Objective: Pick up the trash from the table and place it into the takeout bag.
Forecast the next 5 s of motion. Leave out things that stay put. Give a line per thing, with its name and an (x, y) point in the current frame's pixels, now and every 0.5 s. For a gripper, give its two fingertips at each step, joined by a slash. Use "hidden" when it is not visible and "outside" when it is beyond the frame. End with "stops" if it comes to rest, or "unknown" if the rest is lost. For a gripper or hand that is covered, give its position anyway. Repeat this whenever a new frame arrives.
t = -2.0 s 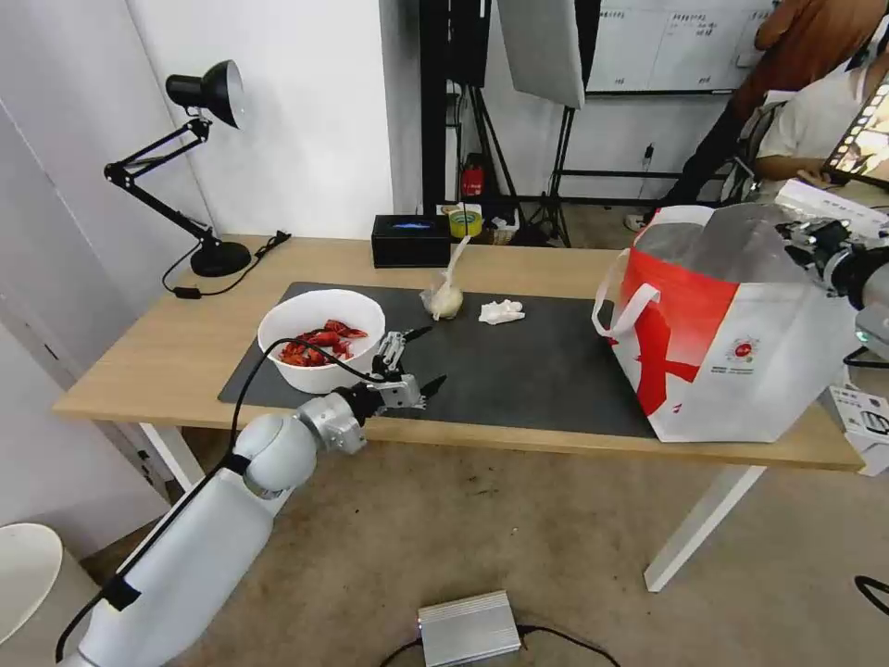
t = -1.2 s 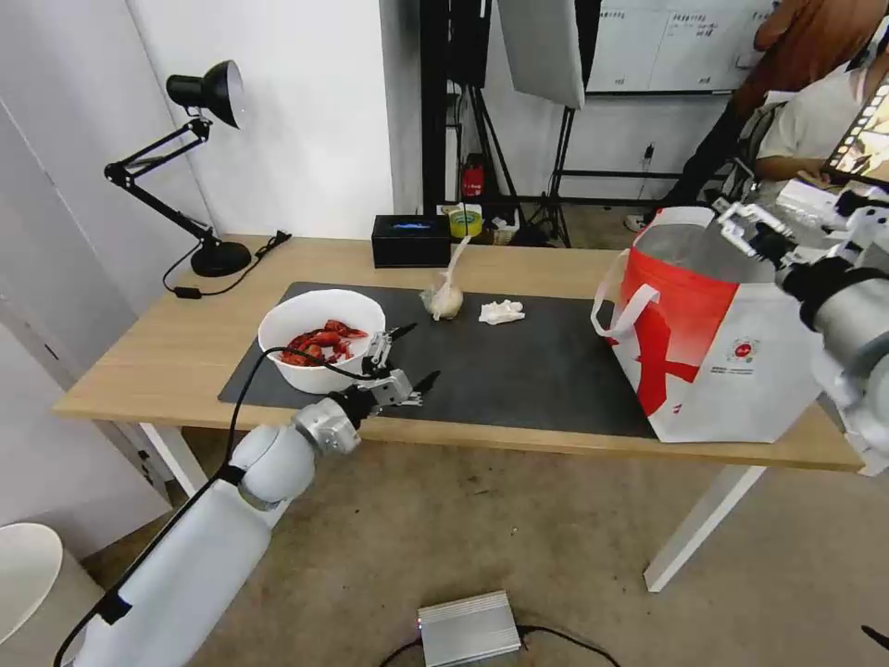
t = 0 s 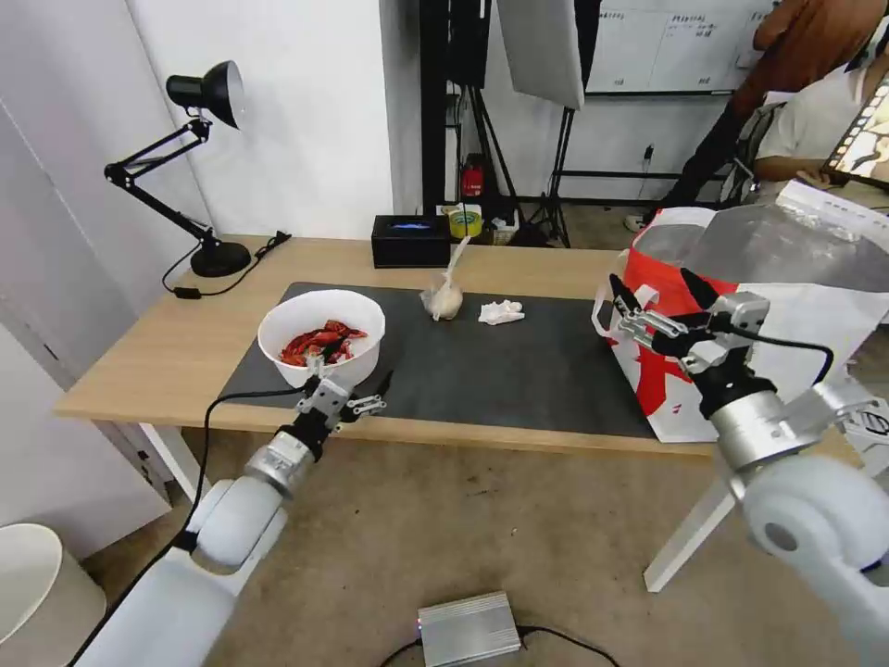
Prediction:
robot's left gripper: (339, 340)/(388, 372) (293, 362)/(348, 382) (282, 370)/(339, 383) (260, 375)/(319, 387) (259, 373)/(318, 385) (258, 376)/(318, 388) (260, 377)/(320, 390) (278, 386)/(337, 402) (290, 398)/(350, 415) (308, 402)/(367, 421) (319, 403)/(378, 423)
robot's right gripper: (682, 274)/(613, 282) (662, 306)/(594, 319) (644, 350)/(578, 368) (637, 378)/(571, 390) (665, 396)/(597, 399) (664, 395)/(597, 397) (630, 386)/(567, 391) (605, 356)/(548, 364) (579, 319)/(524, 325) (549, 297)/(497, 293) (551, 281)/(501, 271)

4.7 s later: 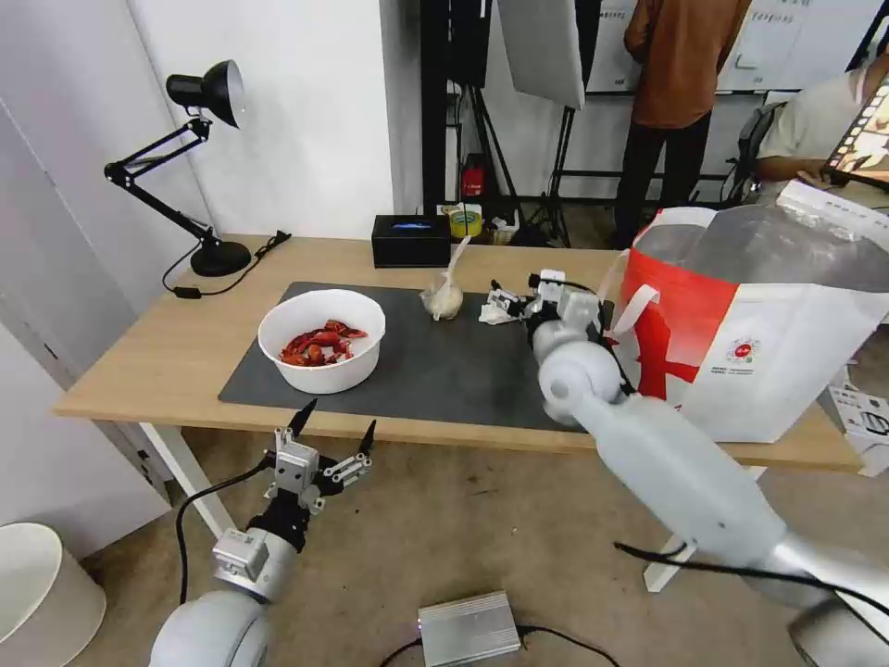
crumpled white tissue: (501, 311) (501, 311) (501, 311) (501, 311) (501, 311) (501, 311) hidden hidden hidden hidden (510, 226)
robot's right gripper: (545, 291)/(494, 283) (545, 281)/(495, 270) (539, 292)/(491, 283) (537, 302)/(491, 294) (534, 307)/(489, 300) (525, 312)/(490, 307) (514, 314)/(503, 312) (506, 311)/(506, 311) (504, 291)/(504, 291) (499, 263)/(499, 263) (499, 220)/(499, 220)

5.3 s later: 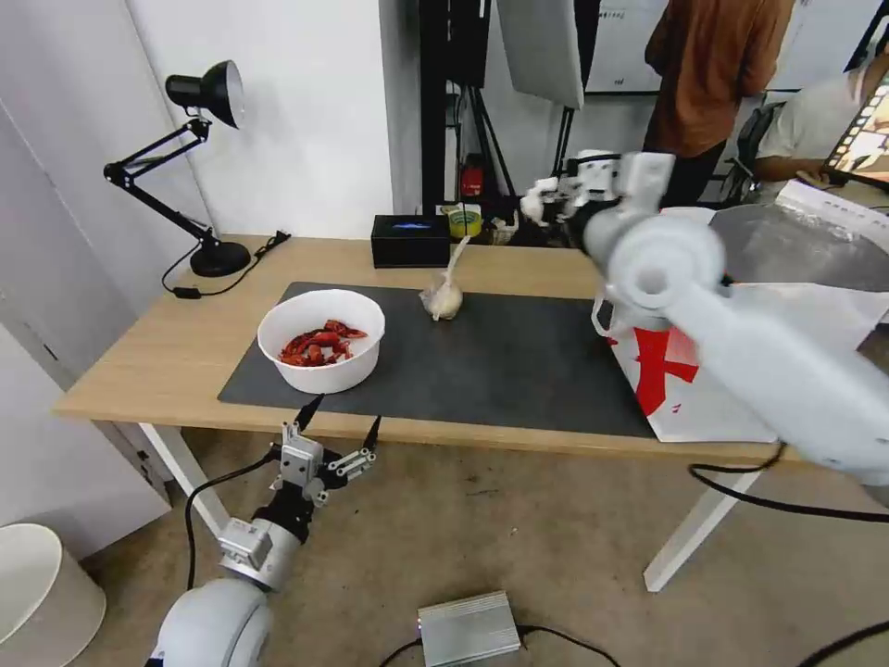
crumpled white tissue: (540, 202) (615, 197) (703, 190) (754, 207) (765, 238) (757, 261) hidden hidden hidden hidden hidden
robot's left gripper: (321, 398)/(378, 418) (330, 401)/(387, 423) (338, 399)/(394, 421) (327, 392)/(384, 413) (321, 390)/(378, 411) (321, 390)/(378, 410) (317, 390)/(374, 410) (309, 393)/(367, 411) (283, 388)/(344, 402) (257, 393)/(321, 403) (260, 397)/(322, 407)
robot's right gripper: (542, 195)/(542, 195) (625, 191)/(625, 191) (712, 181)/(711, 181) (764, 196)/(764, 196) (784, 228)/(775, 226) (811, 243)/(761, 225) (791, 175)/(719, 162) (720, 191)/(648, 192) (668, 255)/(594, 269) (628, 337)/(561, 349) (646, 376)/(574, 385)

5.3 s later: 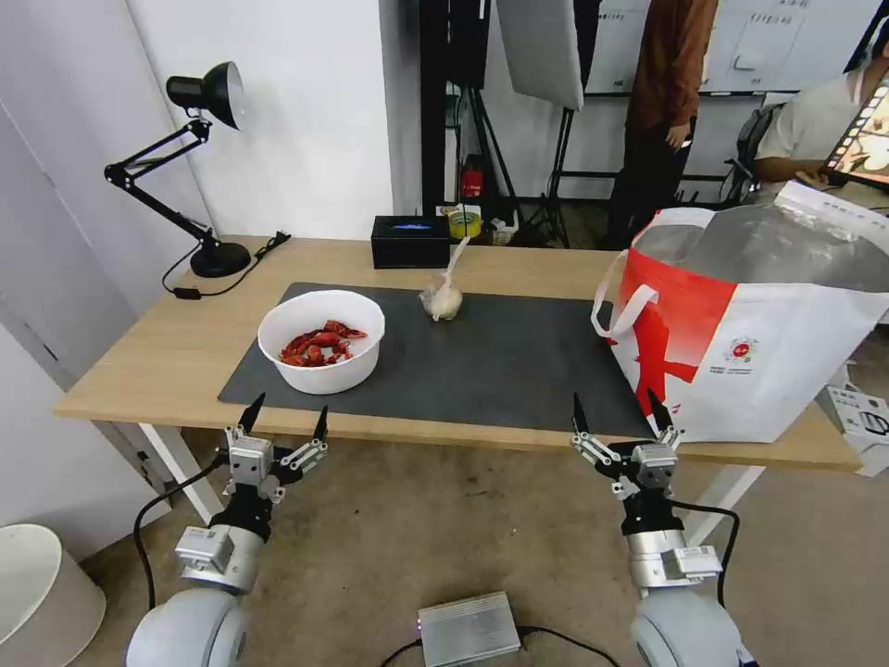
robot's right gripper: (648, 393)/(577, 399) (645, 388)/(575, 393) (642, 392)/(573, 397) (613, 359)/(550, 369) (574, 310)/(517, 317) (521, 270)/(467, 276) (491, 236)/(440, 245) (484, 246)/(435, 252) (487, 270)/(441, 276) (474, 288)/(429, 294) (467, 297)/(440, 300)

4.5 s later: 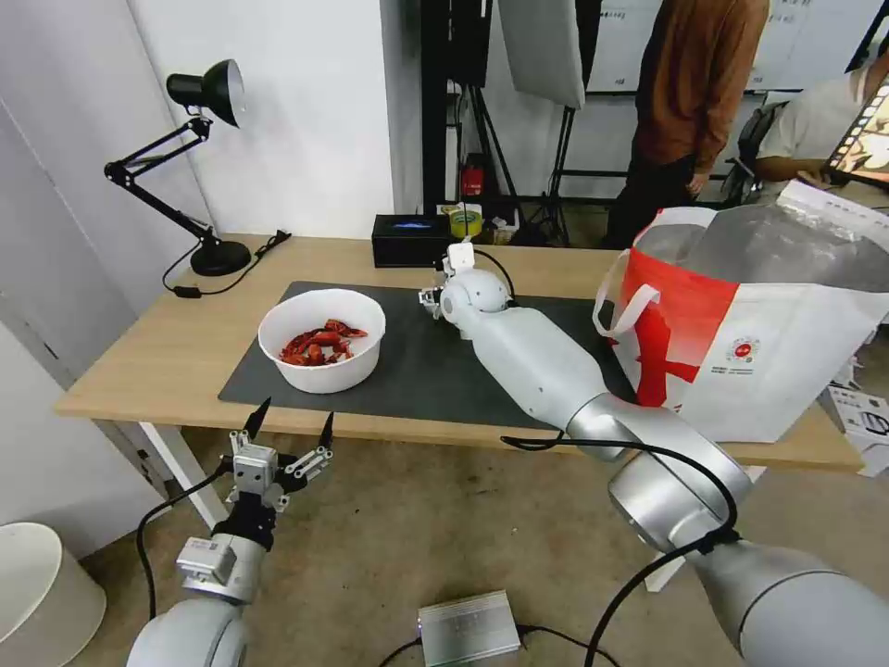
knotted clear plastic bag with food: (443, 293) (443, 293) (450, 290) (470, 256) (490, 221) (510, 186) (616, 166) (712, 168) (769, 198) (770, 226) hidden
robot's left gripper: (268, 403)/(331, 415) (269, 402)/(332, 414) (267, 403)/(330, 414) (266, 400)/(329, 412) (270, 400)/(331, 412) (267, 402)/(328, 414) (278, 406)/(338, 418) (292, 409)/(350, 423) stops
robot's right gripper: (474, 288)/(429, 294) (467, 297)/(440, 300) (455, 298)/(453, 298) (459, 265)/(457, 265) (481, 218)/(480, 218) (517, 202)/(516, 203) (593, 193)/(592, 193) (713, 177)/(711, 177) (772, 216)/(771, 216) (790, 228)/(767, 226) (811, 231)/(744, 226)

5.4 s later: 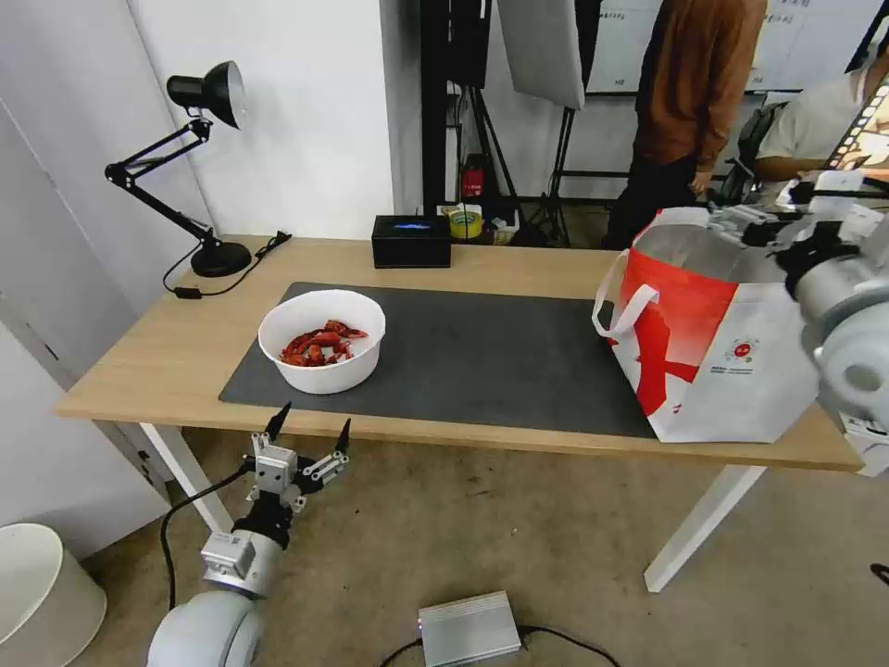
robot's left gripper: (290, 408)/(349, 422) (278, 400)/(339, 413) (273, 399)/(334, 410) (258, 403)/(321, 410) (261, 401)/(323, 409) (263, 398)/(325, 406) (263, 393)/(324, 400) (274, 390)/(334, 398) (257, 363)/(312, 365) (226, 329)/(276, 318) (255, 332)/(298, 316)
robot's right gripper: (797, 193)/(715, 193) (694, 231)/(621, 240) (651, 260)/(582, 269) (631, 305)/(564, 317) (663, 370)/(589, 377) (675, 418)/(601, 424) (687, 412)/(612, 416) stops

